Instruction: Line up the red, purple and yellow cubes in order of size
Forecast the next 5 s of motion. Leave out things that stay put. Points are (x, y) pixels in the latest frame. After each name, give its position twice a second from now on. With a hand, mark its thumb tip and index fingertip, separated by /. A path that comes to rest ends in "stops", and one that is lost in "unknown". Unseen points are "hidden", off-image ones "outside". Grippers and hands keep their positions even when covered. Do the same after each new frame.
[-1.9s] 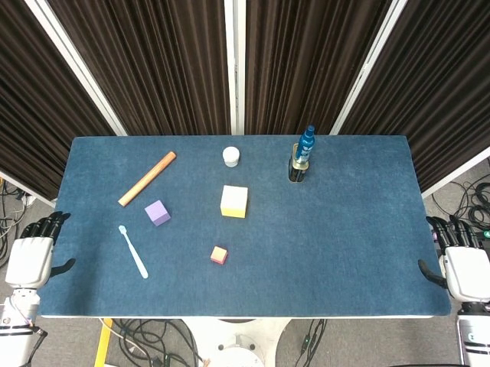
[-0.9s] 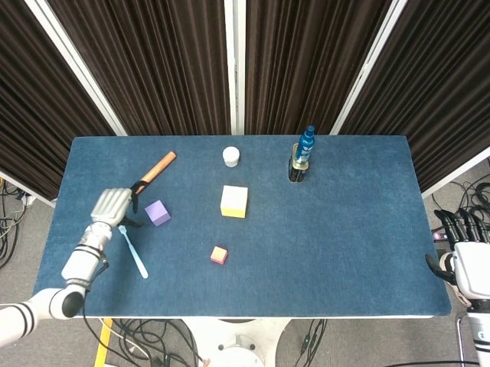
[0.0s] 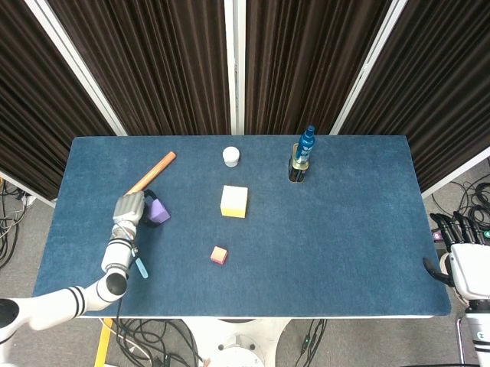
purple cube: (158, 212) (164, 209) (191, 195) (207, 200) (219, 203) (220, 205) (220, 206) (220, 206) (222, 206) (226, 206) (227, 206)
yellow cube: (234, 201) (234, 201) (234, 201) (234, 201) (241, 203) (241, 203) (241, 203) (241, 203) (242, 203) (246, 202) (247, 202)
left robot hand: (156, 225)/(157, 200) (166, 220)/(164, 199) (190, 205)/(192, 184) (207, 210)/(207, 189) (220, 213)/(220, 192) (222, 215)/(223, 194) (221, 215)/(224, 191) (214, 211)/(221, 173) (207, 210)/(217, 173) (212, 208)/(222, 170) (210, 224)/(223, 193)
right robot hand: (424, 258)/(430, 214) (423, 259)/(430, 215) (429, 261)/(436, 216) (432, 260)/(439, 216) (435, 261)/(443, 217) (437, 262)/(446, 218) (440, 263)/(449, 219) (441, 263)/(449, 220) (441, 265)/(450, 221) (443, 264)/(452, 221) (437, 263)/(444, 220)

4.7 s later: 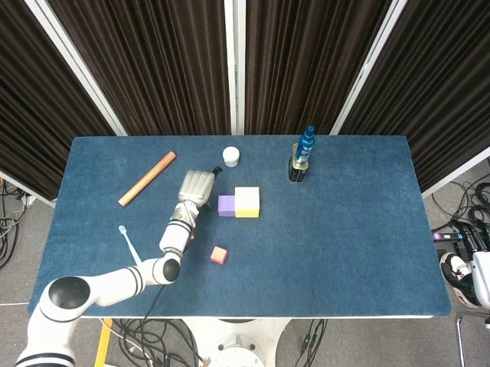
red cube: (219, 255) (219, 255) (219, 255) (219, 255) (218, 254) (200, 228) (197, 209) (201, 206) (206, 206) stops
left robot hand: (211, 206)/(221, 169) (210, 236)/(224, 209) (215, 256)/(228, 232) (219, 265)/(230, 245) (220, 261)/(226, 247) (203, 236)/(206, 221) (201, 217)/(201, 202) (206, 212)/(204, 198) (209, 212)/(209, 198) (211, 215)/(212, 200) (198, 215)/(204, 177)
right robot hand: (443, 264)/(452, 221) (433, 262)/(439, 219) (431, 263)/(438, 220) (431, 263)/(437, 220) (431, 263)/(437, 220) (429, 264)/(435, 221) (432, 264)/(438, 222) (434, 265)/(442, 222) (436, 265)/(444, 222) (438, 265)/(446, 222) (434, 264)/(442, 221)

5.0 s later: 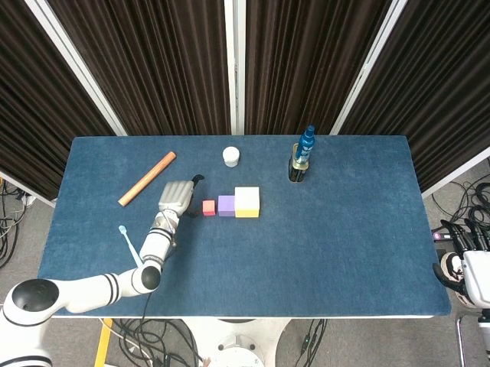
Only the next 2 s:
left robot hand: (198, 215)/(204, 177) (195, 213)/(201, 174) (203, 211)/(209, 172) (207, 213)/(214, 172) (202, 211)/(209, 170)

